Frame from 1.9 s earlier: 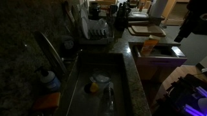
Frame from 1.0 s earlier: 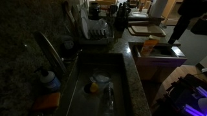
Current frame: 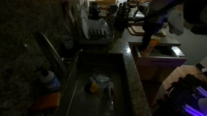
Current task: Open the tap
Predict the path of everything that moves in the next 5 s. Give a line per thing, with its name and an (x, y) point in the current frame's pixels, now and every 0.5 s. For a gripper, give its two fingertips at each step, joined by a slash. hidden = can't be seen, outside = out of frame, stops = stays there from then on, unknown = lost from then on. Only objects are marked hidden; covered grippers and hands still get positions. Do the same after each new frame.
black robot gripper: (143, 51)/(142, 49) (132, 53)/(132, 51) (121, 54)/(121, 52) (115, 55)/(115, 53) (102, 58)/(102, 55) (96, 60)/(97, 57) (87, 65)/(88, 62) (79, 65)/(81, 62) (79, 65)/(80, 61) (78, 66)/(79, 63) (73, 65)/(75, 61)

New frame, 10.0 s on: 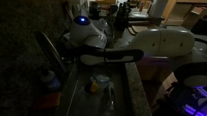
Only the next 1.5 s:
black robot gripper: (73, 63)/(74, 60) (73, 62)/(74, 59) (73, 58)/(75, 56) (74, 57)/(75, 55)

